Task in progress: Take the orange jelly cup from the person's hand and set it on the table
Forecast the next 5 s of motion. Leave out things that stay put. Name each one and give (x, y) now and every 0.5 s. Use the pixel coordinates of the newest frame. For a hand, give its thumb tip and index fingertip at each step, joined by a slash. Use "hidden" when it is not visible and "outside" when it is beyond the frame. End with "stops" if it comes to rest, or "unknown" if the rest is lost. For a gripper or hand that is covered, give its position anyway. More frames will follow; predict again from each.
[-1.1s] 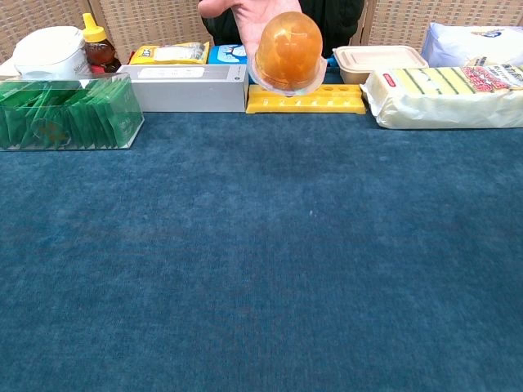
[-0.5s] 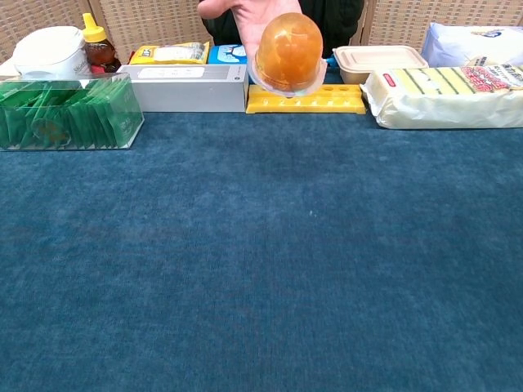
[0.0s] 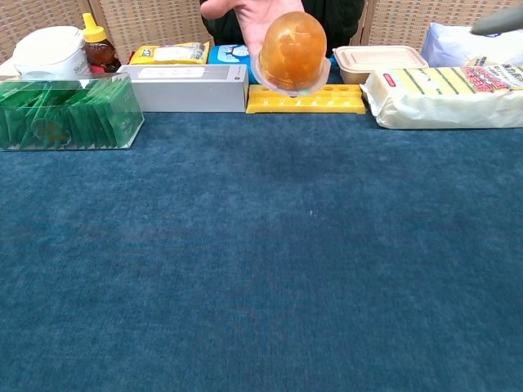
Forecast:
orange jelly cup: (293, 53) (296, 46) (297, 42) (299, 41) (307, 35) (321, 23) (328, 41) (305, 127) (323, 163) (322, 184) (322, 184)
human hand on the left: (203, 11)/(272, 83) (205, 6)/(275, 78) (205, 5)/(276, 75) (207, 4)/(277, 74) (213, 4)/(286, 72) (212, 1)/(288, 65) (194, 1)/(263, 66) (158, 6)/(210, 76) (160, 0)/(218, 57) (171, 0)/(230, 51) (175, 0)/(235, 51)
right five-fingered robot hand: (472, 31)/(482, 0) (371, 56)/(371, 0) (317, 57)/(309, 1) (293, 57)/(273, 6) (291, 45)/(278, 10) (307, 31)/(290, 0) (322, 55)/(295, 20) (301, 149)/(273, 110) (321, 171)/(294, 133) (364, 145)/(317, 83) (491, 112)/(440, 30)

